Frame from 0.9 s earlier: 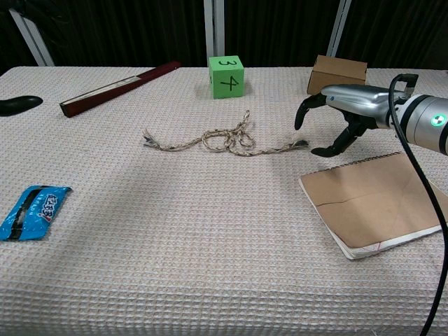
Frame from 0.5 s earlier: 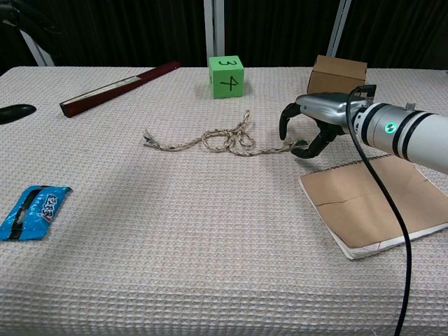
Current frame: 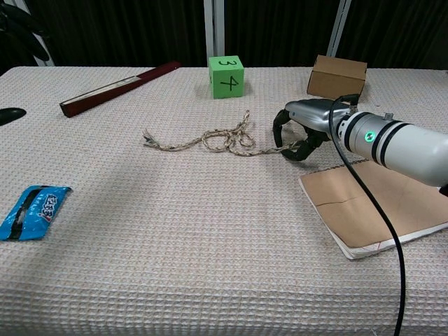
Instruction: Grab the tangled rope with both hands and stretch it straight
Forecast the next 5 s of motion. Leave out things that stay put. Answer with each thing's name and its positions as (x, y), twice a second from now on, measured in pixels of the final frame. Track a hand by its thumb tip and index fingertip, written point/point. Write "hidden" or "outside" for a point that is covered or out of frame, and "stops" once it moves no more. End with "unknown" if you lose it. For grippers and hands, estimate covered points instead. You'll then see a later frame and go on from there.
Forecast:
beige braided rope: (227, 140) (227, 140) (232, 134) (251, 121) (252, 122) (253, 123) (255, 121) (240, 106) (231, 90) (245, 147) (248, 145)
left robot hand: (26, 112)/(48, 60) (22, 113)/(43, 61) (36, 92)/(59, 48) (149, 113)/(160, 90) (171, 153)/(178, 139) (175, 150)/(177, 145) (175, 143)/(174, 139) (84, 111)/(86, 108) (9, 95)/(13, 93) (20, 110)/(24, 108) (27, 116)/(31, 114)
right robot hand: (282, 152)/(279, 147) (276, 150)/(277, 146) (295, 127)/(296, 123) (343, 85)/(344, 81) (351, 90)/(353, 86) (353, 94)/(355, 90) (356, 98)/(358, 94) outside outside outside outside

